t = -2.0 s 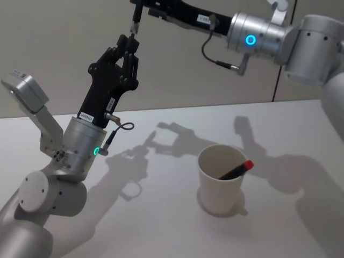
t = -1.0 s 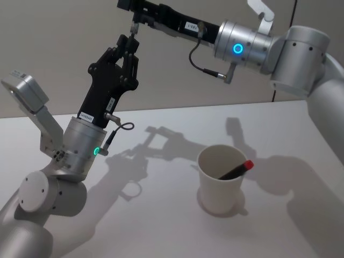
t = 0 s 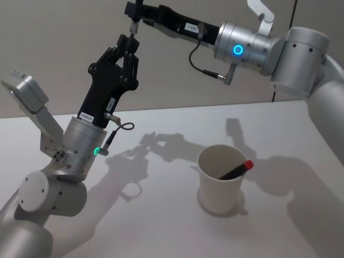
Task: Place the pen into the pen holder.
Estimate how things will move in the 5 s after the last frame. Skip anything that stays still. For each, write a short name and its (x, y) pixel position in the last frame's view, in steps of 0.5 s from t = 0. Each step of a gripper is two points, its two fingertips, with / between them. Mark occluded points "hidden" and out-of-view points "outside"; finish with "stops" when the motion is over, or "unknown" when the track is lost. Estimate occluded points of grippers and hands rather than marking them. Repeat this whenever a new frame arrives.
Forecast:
black and silver pen: (134, 26) (134, 26) (134, 25) (131, 24) (133, 20) (149, 9) (192, 1) (237, 2) (253, 10) (254, 18) (249, 29)
robot's left gripper: (129, 40)/(135, 41) (129, 40)/(135, 41) (129, 40)/(135, 41) (129, 39)/(135, 41) (124, 37)/(142, 41) (117, 36)/(150, 43) (114, 35)/(148, 42) (104, 34)/(138, 44) (98, 37)/(132, 51) (93, 39)/(127, 55) (91, 40)/(124, 56)
robot's right gripper: (129, 8)/(131, 10) (128, 8)/(131, 10) (128, 7)/(130, 9) (124, 2)/(126, 4) (122, 1)/(124, 3) outside outside outside outside outside outside

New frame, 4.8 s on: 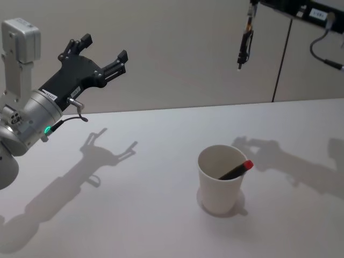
black and silver pen: (250, 21) (247, 41) (234, 63) (222, 84) (217, 106) (216, 145) (215, 184) stops
robot's left gripper: (91, 40)/(125, 56) (90, 40)/(124, 57) (90, 40)/(123, 57) (90, 40)/(123, 57) (90, 40)/(123, 57) (90, 40)/(123, 57) (90, 40)/(123, 57) (90, 40)/(123, 57) (92, 43)/(126, 59) (118, 68)/(152, 85) (141, 89)/(176, 107)
robot's right gripper: outside (239, 14)/(241, 14) (229, 42)/(231, 41) (210, 63)/(212, 61) (207, 86)/(209, 84) (204, 97)/(211, 92) (199, 102)/(214, 90) (213, 62)/(234, 49) (250, 16)/(276, 6) outside (279, 7)/outside

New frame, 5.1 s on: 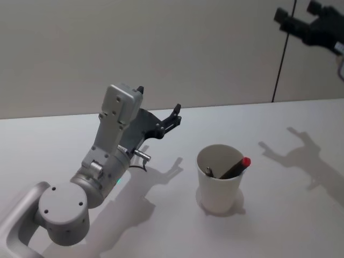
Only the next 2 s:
robot's right gripper: (277, 15)/(310, 5) (271, 53)/(305, 42) (267, 85)/(302, 74) (265, 114)/(301, 103) (265, 119)/(301, 108)

